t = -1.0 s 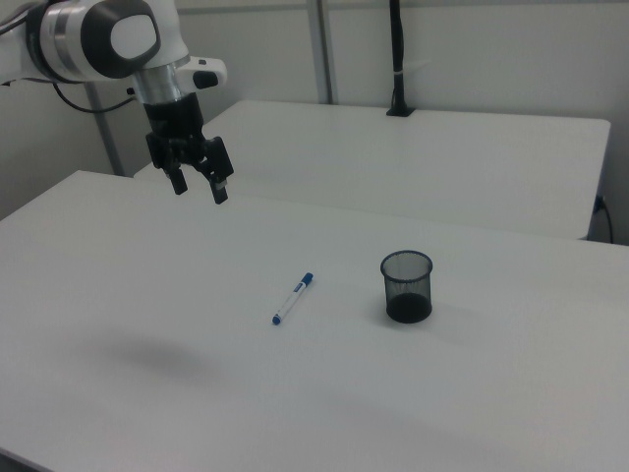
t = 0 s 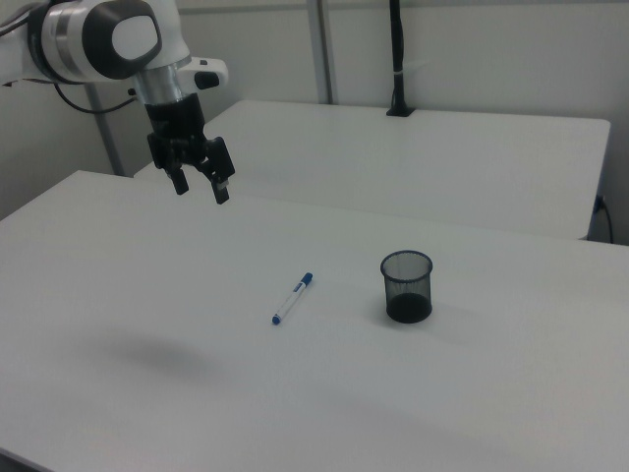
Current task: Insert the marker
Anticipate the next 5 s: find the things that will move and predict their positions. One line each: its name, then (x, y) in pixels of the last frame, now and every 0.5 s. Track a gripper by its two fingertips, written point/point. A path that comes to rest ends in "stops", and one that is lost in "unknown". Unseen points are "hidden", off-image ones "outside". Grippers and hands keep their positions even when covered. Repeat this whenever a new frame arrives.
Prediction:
blue and white marker: (293, 299) (293, 299) (293, 299) (293, 299) (293, 299) (293, 299) (300, 289) (310, 275) (320, 262) (373, 214) (399, 213)
gripper: (223, 200)/(186, 192) (244, 207)/(205, 201) (282, 237)/(245, 231) (308, 270)/(277, 265) (309, 285)/(288, 281) (309, 286)/(293, 283) (310, 289)/(293, 287) (307, 289)/(301, 288) (330, 255)/(324, 254) (387, 192)/(380, 190) (429, 184)/(423, 182)

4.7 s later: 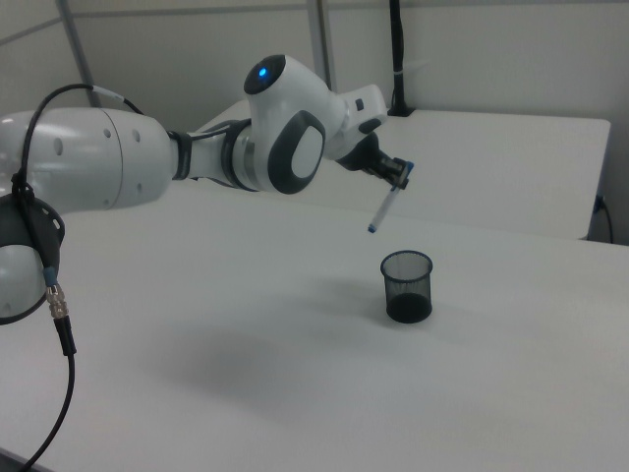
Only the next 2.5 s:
blue and white marker: (391, 198) (403, 220) (415, 243) (412, 275) (411, 280) (411, 280)
gripper: (403, 184)/(397, 182) (433, 195)/(426, 192) (428, 227)/(422, 225) (438, 230)/(406, 220) (363, 200)/(328, 193) (262, 183)/(227, 181)

